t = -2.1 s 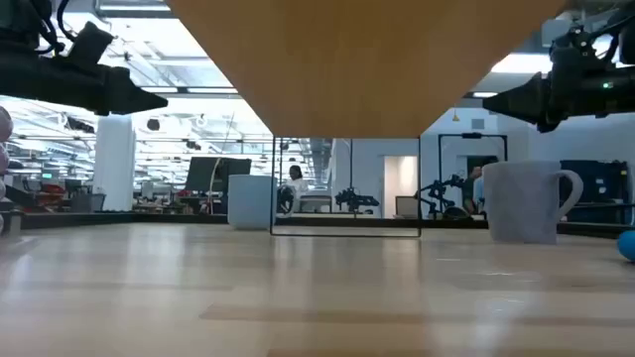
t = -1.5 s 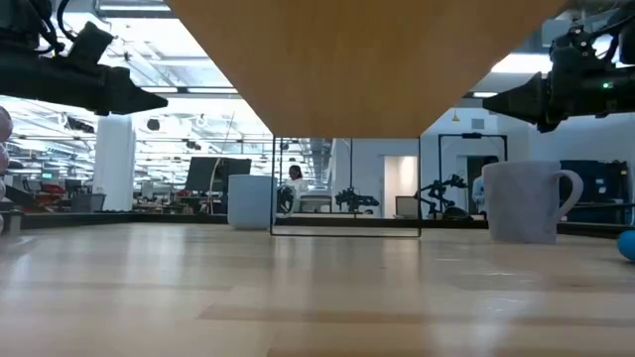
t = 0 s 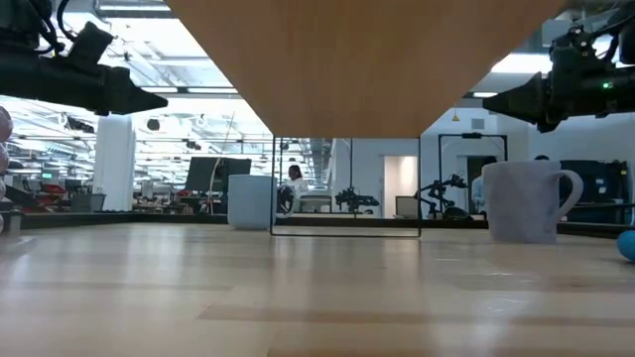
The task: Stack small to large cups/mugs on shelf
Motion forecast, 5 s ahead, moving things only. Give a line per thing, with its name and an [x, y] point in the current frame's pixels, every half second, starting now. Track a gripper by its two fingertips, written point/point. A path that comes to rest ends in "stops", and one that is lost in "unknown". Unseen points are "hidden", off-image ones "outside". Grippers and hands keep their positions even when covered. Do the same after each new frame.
robot's right gripper: [477, 103]/[477, 105] [477, 103]/[477, 105] [477, 103]/[477, 105] [477, 103]/[477, 105] [480, 73]/[480, 78] [483, 60]/[483, 65] [483, 60]/[483, 65] [484, 59]/[484, 64] [484, 56]/[484, 66] [489, 44]/[490, 62] outside/[513, 14]

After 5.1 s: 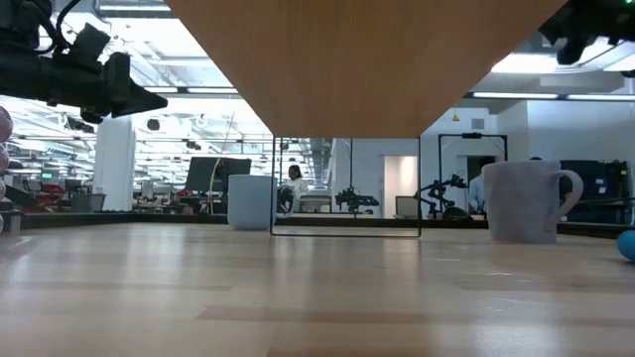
robot's left gripper: [166, 106]/[166, 106] [166, 106]/[166, 106] [166, 106]/[166, 106] [166, 101]/[166, 101] [166, 101]/[166, 101] [166, 101]/[166, 101] [170, 91]/[170, 91] [169, 42]/[169, 42] [165, 24]/[165, 24] [165, 30]/[160, 17] [161, 40]/[155, 25]
robot's right gripper: outside/[512, 9] outside outside [429, 35]/[434, 43] [434, 52]/[441, 60] [444, 32]/[449, 42] [443, 30]/[448, 39] [443, 31]/[448, 39] [443, 31]/[448, 40] [444, 33]/[448, 42] [445, 39]/[451, 46]

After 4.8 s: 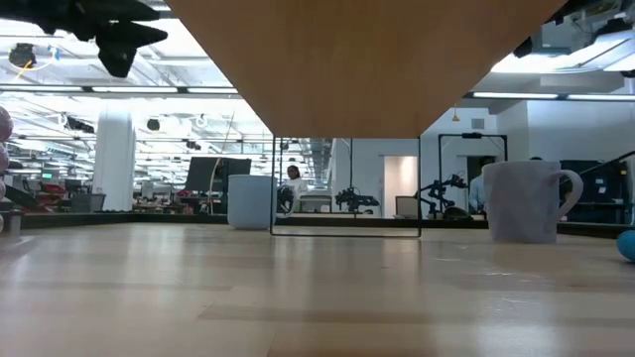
robot's left gripper: [168, 38]/[162, 24] [98, 49]/[92, 27] outside outside outside outside outside outside outside outside outside
robot's right gripper: [445, 37]/[450, 45] [445, 40]/[451, 46] [447, 49]/[453, 55] stops

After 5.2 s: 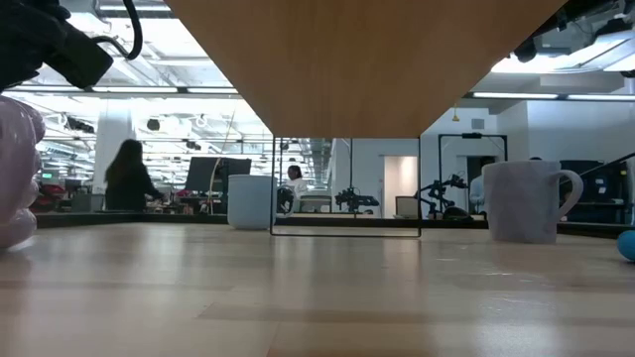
pink ribbed mug: [13, 173] [14, 173] [23, 173] [75, 172] [151, 169] [184, 125] [218, 82] [245, 48] hidden hidden hidden
robot's left gripper: outside outside outside [77, 160]/[79, 160] [138, 153]/[139, 153] [140, 78]/[141, 78] [177, 29]/[178, 28] [233, 46]/[234, 45] [273, 40]/[274, 39] [278, 38]/[280, 37] [280, 43]/[283, 42]
robot's right gripper: [448, 51]/[453, 57] [448, 51]/[453, 57] [448, 52]/[453, 57] [448, 52]/[453, 57] [448, 52]/[453, 57] [441, 65]/[446, 69] [431, 58]/[436, 63] stops

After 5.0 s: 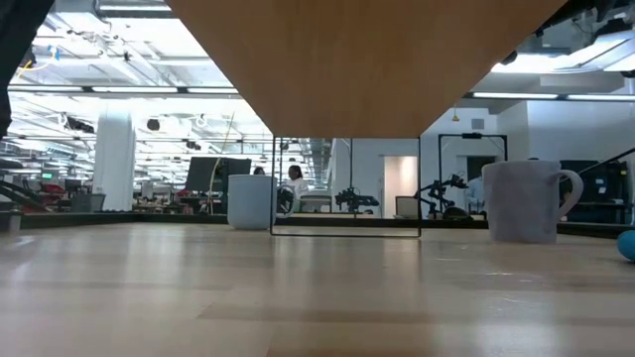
robot's left gripper: [280, 43]/[283, 42] [287, 62]/[290, 61] [285, 58]/[289, 56] [285, 58]/[288, 57] [284, 59]/[288, 57] [284, 59]/[289, 57] [281, 61]/[291, 57] [279, 56]/[291, 51] [279, 55]/[292, 50] [279, 55]/[292, 50] [286, 45]/[299, 39]

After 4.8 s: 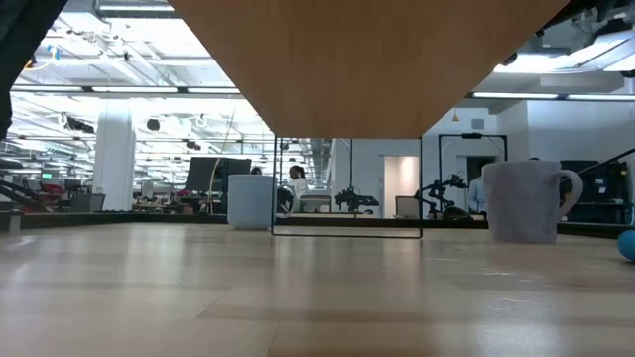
robot's left gripper: [286, 45]/[298, 39] [282, 44]/[303, 34] [279, 38]/[303, 26] [280, 41]/[304, 30] [275, 26]/[297, 14] [276, 17]/[291, 11] outside outside outside [229, 20]/[229, 6] [224, 65]/[224, 53]
robot's right gripper: [430, 56]/[436, 61] [430, 56]/[436, 61] [430, 56]/[436, 61] [430, 56]/[436, 61] [430, 56]/[436, 61] [430, 56]/[436, 61] [430, 54]/[435, 60] [427, 34]/[433, 42] [427, 34]/[433, 42] [427, 49]/[432, 57] [444, 68]/[444, 78]

